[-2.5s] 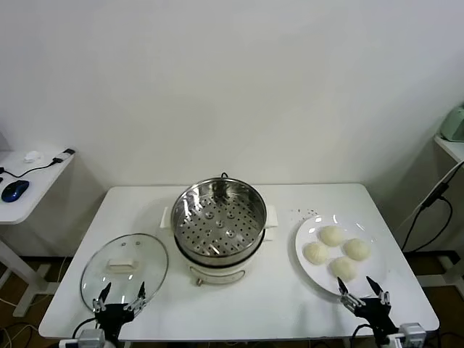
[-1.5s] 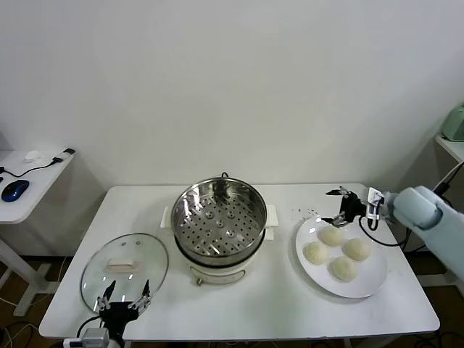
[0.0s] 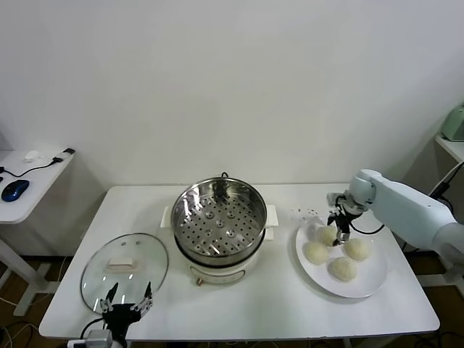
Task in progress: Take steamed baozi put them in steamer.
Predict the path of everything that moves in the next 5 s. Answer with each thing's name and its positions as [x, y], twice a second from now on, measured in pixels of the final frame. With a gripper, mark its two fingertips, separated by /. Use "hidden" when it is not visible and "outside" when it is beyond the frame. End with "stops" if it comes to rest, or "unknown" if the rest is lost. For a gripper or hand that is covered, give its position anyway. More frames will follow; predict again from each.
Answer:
white baozi: [328, 235] [317, 205] [291, 189] [246, 197] [228, 202] [221, 202] stops
white baozi: [316, 253] [316, 253] [316, 253] [316, 253] [316, 253] [316, 253] [316, 253] [316, 253] [316, 253] [316, 248] [316, 240]
robot's left gripper: [118, 283]/[150, 282] [121, 283]/[153, 281] [120, 278]/[152, 277] [120, 278]/[152, 277] [121, 277]/[153, 276] [123, 277]/[155, 276] [124, 277]/[157, 276] [126, 276]/[158, 276] [124, 279]/[156, 277] stops
robot's right gripper: [331, 226]/[335, 246] [322, 201]/[328, 220] [257, 175]/[274, 193] [226, 195]/[249, 203] [214, 200]/[236, 206] [208, 197]/[233, 204] [233, 179]/[258, 193] [322, 202]/[338, 227] [326, 233]/[334, 258] [317, 240]/[321, 264] [317, 236]/[320, 254]

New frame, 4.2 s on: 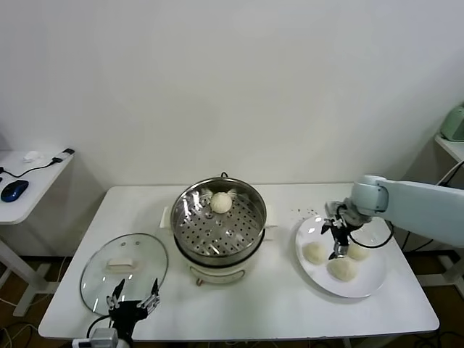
white baozi: [316, 253] [316, 245] [315, 236] [274, 198] [221, 200] [198, 216] [194, 220] stops
robot's left gripper: [124, 280]/[156, 278] [124, 281]/[156, 280] [125, 282]/[158, 281] [126, 277]/[159, 277] [128, 274]/[160, 274] [131, 275]/[163, 275] [132, 276]/[164, 276] [134, 274]/[167, 275] [132, 274]/[165, 274] [131, 277]/[164, 277] [131, 279]/[164, 279]
robot's right gripper: [322, 236]/[328, 261] [316, 243]/[320, 263] [316, 219]/[320, 238] [267, 179]/[271, 199] [212, 197]/[214, 216] [199, 212]/[200, 231] [198, 204]/[202, 229] [264, 180]/[274, 205] [341, 224]/[352, 251] [346, 250]/[354, 277] [344, 257]/[349, 280]

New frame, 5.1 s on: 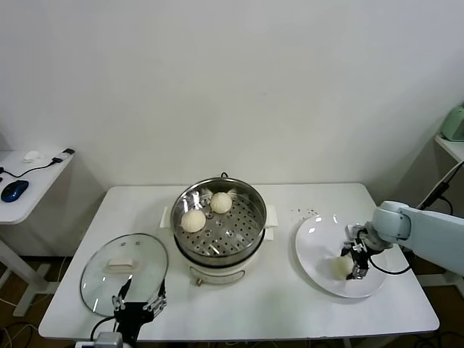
white baozi: [344, 268] [330, 228] [279, 206] [234, 223] [220, 241] [217, 244] stops
white baozi: [357, 249] [357, 249] [357, 249] [357, 249] [357, 249] [357, 249] [357, 249] [357, 249] [357, 249] [351, 235] [344, 219]
robot's right gripper: [343, 258]/[349, 279] [333, 228]/[340, 249] [259, 183]/[277, 200] [220, 225]/[243, 232] [205, 242]/[229, 247] [213, 223]/[242, 229] [305, 182]/[327, 202] [352, 218]/[363, 243] [361, 236]/[369, 260] [357, 237]/[363, 259] [352, 222]/[357, 242]

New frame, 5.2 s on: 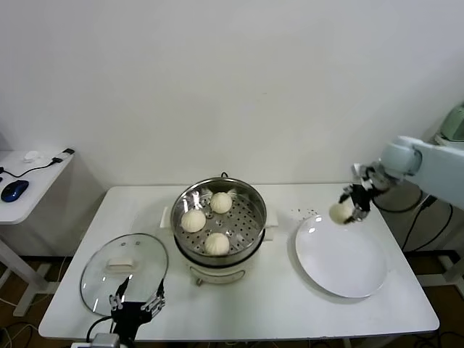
white baozi: [341, 212] [269, 185] [244, 210] [241, 218] stops
robot's left gripper: [129, 278]/[162, 279] [127, 271]/[160, 272] [126, 269]/[159, 269] [126, 270]/[160, 270] [126, 270]/[159, 270] [125, 264]/[159, 264] [121, 253]/[155, 253] [118, 252]/[151, 254] [95, 248]/[130, 254] [98, 256]/[117, 269] [104, 258]/[117, 271]
robot's right gripper: [336, 199]/[341, 219] [268, 178]/[273, 200] [246, 200]/[250, 221] [243, 209]/[247, 229] [242, 199]/[247, 223] [251, 127]/[242, 151] [317, 128]/[295, 142] [361, 202]/[335, 206] [367, 248]/[340, 249] [364, 260]/[337, 260] [364, 266]/[336, 265]

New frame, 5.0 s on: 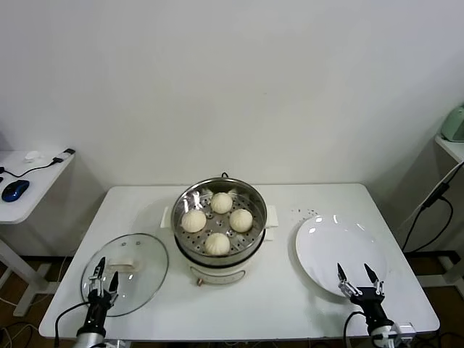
glass lid with white handle: [124, 274] [124, 274] [123, 275] [118, 273] [108, 249] [132, 220] [185, 211] [217, 211] [220, 215] stops
robot's left gripper: [104, 258]/[117, 271] [108, 249]/[120, 263] [115, 252]/[120, 259] [114, 255]/[115, 256] [91, 227]/[92, 229] [119, 194]/[120, 196] [177, 185]/[178, 186] [214, 185]/[215, 187] [214, 191]/[214, 193] [213, 193]/[214, 195] [212, 188]/[214, 200]

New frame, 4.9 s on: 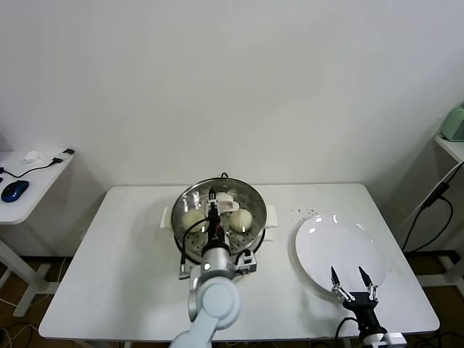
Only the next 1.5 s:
robot's left gripper: [212, 189]/[214, 198] [208, 185]/[216, 206] [168, 192]/[196, 208] [116, 218]/[149, 223]

